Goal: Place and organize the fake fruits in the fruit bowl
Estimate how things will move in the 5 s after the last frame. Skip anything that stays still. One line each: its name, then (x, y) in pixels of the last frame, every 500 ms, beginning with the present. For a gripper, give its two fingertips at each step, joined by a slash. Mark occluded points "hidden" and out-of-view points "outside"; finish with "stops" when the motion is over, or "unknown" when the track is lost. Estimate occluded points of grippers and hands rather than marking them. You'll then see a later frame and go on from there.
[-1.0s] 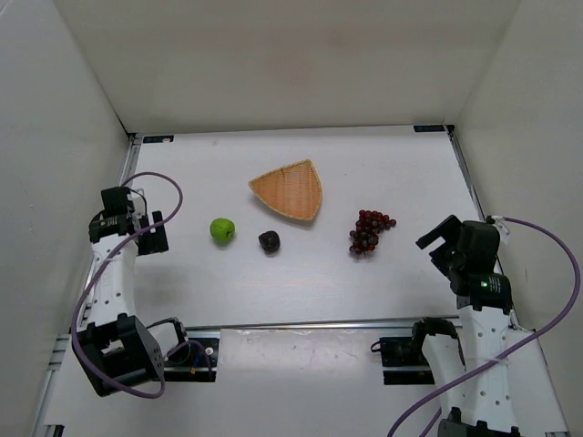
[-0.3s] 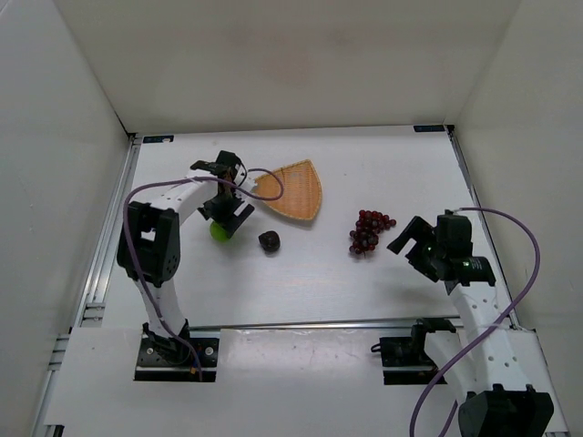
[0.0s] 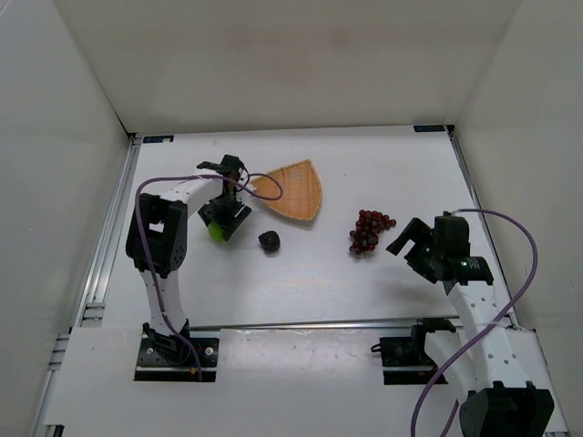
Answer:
green apple: (220, 229) (250, 181) (282, 183) (290, 189) (295, 188) (301, 186) (302, 187) hidden (303, 183) stops
bunch of dark red grapes: (369, 231) (369, 231) (363, 231) (345, 214) (312, 177) (289, 181) (281, 191) hidden (283, 189) hidden (282, 189)
robot's left gripper: (211, 227)/(228, 239) (230, 179)/(248, 192) (280, 177)/(293, 192) (269, 175)/(287, 195) (198, 172)/(226, 184) (188, 194)/(216, 202) (191, 200)/(218, 208) (171, 222)/(199, 229) (147, 252)/(178, 256) (160, 247)/(189, 252) (162, 245)/(191, 250)
robot's right gripper: (389, 247)/(413, 266) (375, 250)/(401, 266) (362, 227)/(388, 242) (351, 223)/(369, 231) (320, 172)/(328, 173) (280, 177)/(291, 177) (270, 187)/(294, 185) (252, 238)/(278, 224) (267, 246)/(281, 240) (276, 230)/(290, 224) (303, 202)/(318, 200)

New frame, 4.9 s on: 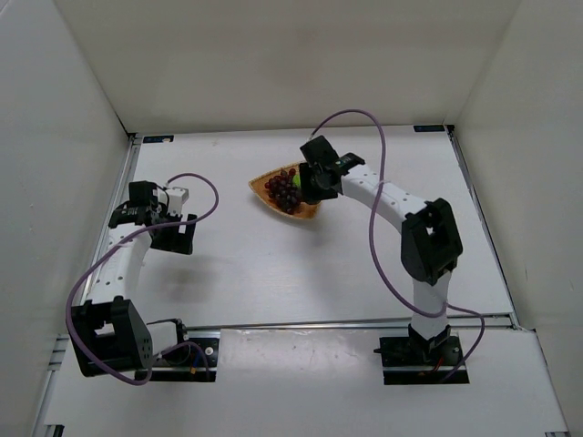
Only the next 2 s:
robot's left gripper: (162, 245)/(191, 250) (163, 241)/(192, 246) (174, 232)/(201, 238) stops
robot's right gripper: (305, 199)/(320, 198) (292, 201)/(319, 197) (351, 182)/(383, 188) (403, 237)/(431, 255) (402, 234)/(430, 252)

